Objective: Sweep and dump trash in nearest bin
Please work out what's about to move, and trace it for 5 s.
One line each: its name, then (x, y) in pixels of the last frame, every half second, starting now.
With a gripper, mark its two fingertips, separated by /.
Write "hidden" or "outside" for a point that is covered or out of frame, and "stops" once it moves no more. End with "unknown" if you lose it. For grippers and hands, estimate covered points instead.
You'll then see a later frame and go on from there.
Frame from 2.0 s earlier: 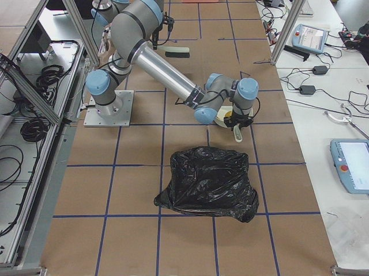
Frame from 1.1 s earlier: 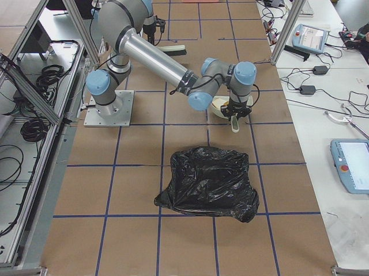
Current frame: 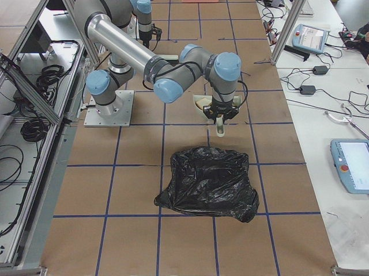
pale dustpan: (218, 108) (216, 126) (214, 144) (212, 162) (209, 175) (209, 184) (209, 186) (209, 188) stops
bread piece: (203, 102) (200, 120) (198, 138) (195, 155) (192, 168) (190, 176) (190, 178) (191, 178) (192, 177) stops
round yellow food item: hidden hidden hidden hidden hidden hidden hidden (212, 184) (210, 181) (210, 177) (211, 176)
pale yellow chunk: hidden hidden hidden (230, 156) (228, 169) (226, 176) (226, 178) (224, 178) (222, 175) stops
robot's left gripper: (147, 55)/(147, 57) (146, 54)/(145, 57) (145, 54)/(145, 56) (145, 54)/(145, 56) (145, 54)/(145, 57) (145, 54)/(145, 57) (146, 54)/(146, 57) (149, 49)/(149, 57) (165, 40)/(164, 48) (179, 23)/(177, 30) (190, 1)/(189, 8)
robot's right gripper: (216, 120)/(223, 120) (212, 136)/(220, 136) (210, 156)/(218, 156) (211, 178)/(219, 177) (205, 197)/(214, 197) (206, 201)/(215, 201) (209, 198)/(219, 198) (206, 199)/(216, 199) (204, 200)/(214, 200) (205, 199)/(215, 199) (206, 197)/(216, 197)

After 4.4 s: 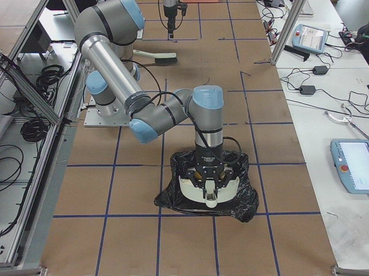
pale dustpan: (209, 190) (209, 190) (209, 189) (209, 189) (211, 177) (214, 160) (224, 129) (234, 98) (243, 68) (235, 58) (228, 50)
bread piece: (194, 175) (191, 174) (188, 174) (185, 173) stops
robot's left gripper: (176, 27)/(174, 35) (188, 5)/(187, 13) outside/(189, 1) outside outside outside outside/(193, 1) outside/(193, 0) outside outside outside
robot's right gripper: (205, 199)/(215, 199) (205, 198)/(216, 198) (207, 196)/(217, 196) (205, 193)/(216, 194) (202, 182)/(213, 182) (216, 156)/(227, 155) (228, 129)/(237, 127) (229, 99)/(236, 97) (225, 73)/(230, 73) (216, 58)/(220, 60) (209, 49)/(211, 52)

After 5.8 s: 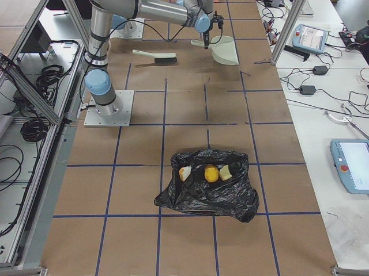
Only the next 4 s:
pale dustpan: (221, 49) (222, 53) (223, 55) stops
robot's right gripper: (206, 46)/(206, 49) (208, 49)/(208, 52) (207, 52)/(207, 55) (208, 52)/(208, 55) (210, 52)/(210, 55) (211, 48)/(211, 55) (212, 43)/(212, 52) (212, 44)/(212, 53) (206, 47)/(207, 58)

